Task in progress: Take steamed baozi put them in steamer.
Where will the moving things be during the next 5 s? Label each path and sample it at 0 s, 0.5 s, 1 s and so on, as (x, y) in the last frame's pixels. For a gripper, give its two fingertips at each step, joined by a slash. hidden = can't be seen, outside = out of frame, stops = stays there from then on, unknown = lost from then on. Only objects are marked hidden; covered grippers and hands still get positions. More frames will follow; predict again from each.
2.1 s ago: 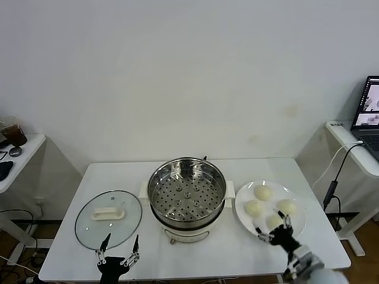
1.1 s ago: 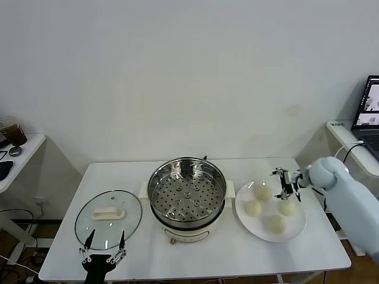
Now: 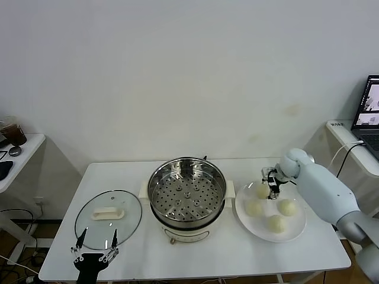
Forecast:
white baozi: (264, 191) (263, 178) (255, 167) (221, 171) (187, 174) stops
robot's left gripper: (85, 228)/(115, 229) (85, 226)/(115, 227) (85, 221)/(115, 222) (78, 218)/(110, 219) (75, 215)/(107, 216) (75, 215)/(107, 215) (74, 213)/(106, 214) (68, 208)/(101, 208) stops
robot's right gripper: (263, 186)/(267, 199) (266, 178)/(269, 190) (242, 144)/(247, 157) (194, 158)/(205, 169) (180, 173)/(195, 178) (179, 174)/(194, 177) (174, 167)/(195, 174) (210, 151)/(225, 168) (251, 176)/(261, 196) (257, 192)/(264, 213) (254, 199)/(261, 218)

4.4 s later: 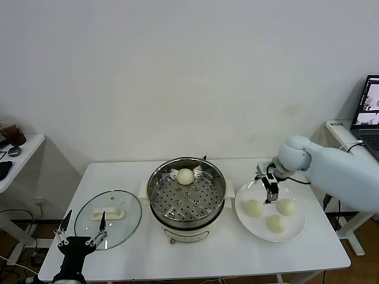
white baozi: (253, 208) (253, 208) (254, 207) (255, 205) (255, 192) (231, 170) (193, 172) (171, 188) (167, 192) stops
robot's left gripper: (70, 210)/(102, 211) (70, 210)/(102, 211) (69, 210)/(102, 211) (69, 211)/(102, 211) (73, 207)/(105, 209) (74, 202)/(106, 204) (74, 200)/(106, 201) (73, 200)/(105, 202) (74, 199)/(106, 201) (76, 199)/(108, 201) (78, 202)/(110, 205)
robot's right gripper: (257, 190)/(265, 210) (255, 198)/(262, 218) (251, 201)/(257, 218) (253, 204)/(256, 215) (258, 185)/(261, 194) (223, 156)/(226, 167) (183, 174)/(185, 185) (170, 185)/(171, 196) (172, 178)/(174, 198) (222, 169)/(230, 190) (271, 194)/(282, 216)

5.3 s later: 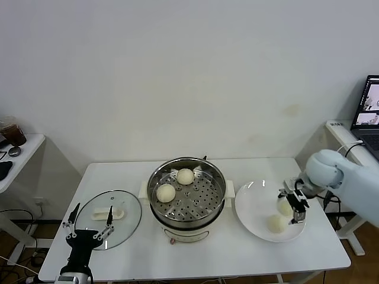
white baozi: (276, 224) (276, 224) (276, 223) (276, 217) (266, 191) (226, 166) (211, 183) (196, 199) (190, 206) stops
robot's left gripper: (78, 203)/(109, 205) (74, 204)/(106, 207) (73, 204)/(105, 207) (73, 203)/(105, 206) (71, 198)/(104, 201) (68, 198)/(102, 200) (65, 198)/(99, 200) (65, 198)/(98, 200) (65, 198)/(98, 200) (64, 196)/(98, 198) (71, 196)/(103, 198)
robot's right gripper: (281, 208)/(291, 230) (278, 214)/(287, 235) (273, 217)/(279, 234) (277, 218)/(281, 228) (260, 175)/(264, 185) (203, 169)/(212, 178) (183, 198)/(196, 202) (183, 207)/(197, 208) (178, 204)/(201, 205) (200, 169)/(220, 183) (259, 168)/(270, 187)

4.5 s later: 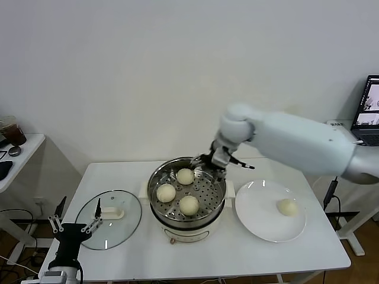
white baozi: (287, 207) (287, 207) (287, 207) (287, 207) (288, 206) (287, 203) (268, 171) (224, 164) (201, 178) (200, 187) (201, 188)
robot's left gripper: (64, 196)/(98, 198) (71, 196)/(103, 198) (70, 199)/(103, 201) (69, 199)/(102, 201) (70, 199)/(103, 201) (70, 197)/(102, 200) (76, 193)/(107, 196) (72, 191)/(104, 194) (67, 190)/(100, 193) stops
robot's right gripper: (200, 169)/(220, 183) (259, 168)/(270, 187) (287, 189)/(295, 209) (288, 198)/(295, 217) (284, 200)/(290, 216) (285, 198)/(289, 211) (262, 164)/(266, 177) (216, 160)/(221, 173) (200, 178)/(205, 190) (201, 184)/(205, 197) (202, 177)/(208, 197)

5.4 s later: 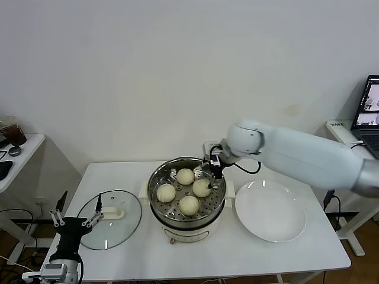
glass lid with cream handle: (108, 220) (108, 220) (108, 220) (108, 220) (108, 220) (108, 220) (107, 220) (105, 220) (101, 212) (100, 197) (122, 188)
robot's left gripper: (65, 190)/(98, 192) (63, 193)/(96, 194) (58, 197)/(91, 198) (59, 209)/(81, 218) (87, 210)/(94, 223) (100, 201)/(103, 213) (103, 196)/(105, 206) (104, 199)/(105, 202) (93, 194)/(93, 195) (76, 174)/(77, 176) (113, 160)/(114, 162)
robot's right gripper: (202, 167)/(205, 189) (200, 159)/(191, 182) (236, 159)/(215, 174) (293, 194)/(268, 199) (302, 220)/(277, 222) (300, 228)/(275, 230) (298, 233)/(273, 235) (294, 234)/(269, 236) (288, 233)/(264, 236) (281, 231)/(257, 236) (271, 231)/(248, 237)

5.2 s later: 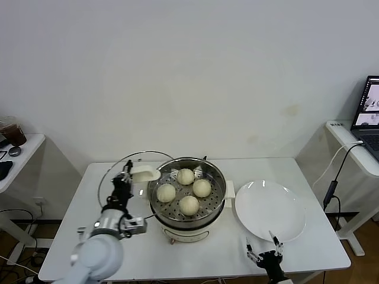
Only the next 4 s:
glass lid with cream handle: (137, 186) (172, 185) (185, 187) stops
robot's left gripper: (129, 159)/(130, 161) (165, 158)/(165, 160) (179, 160)/(179, 162) (182, 161)/(182, 163) (184, 164)/(184, 166) (181, 161)/(183, 170) (166, 173)/(185, 190) (115, 217)/(145, 222) (102, 252)/(130, 251)
robot's right gripper: (267, 230)/(244, 237) (263, 230)/(241, 236) (263, 229)/(241, 236) (263, 230)/(241, 237) (262, 230)/(240, 237) (262, 230)/(240, 237) (261, 231)/(239, 239) (259, 233)/(237, 242) (258, 240)/(235, 249)

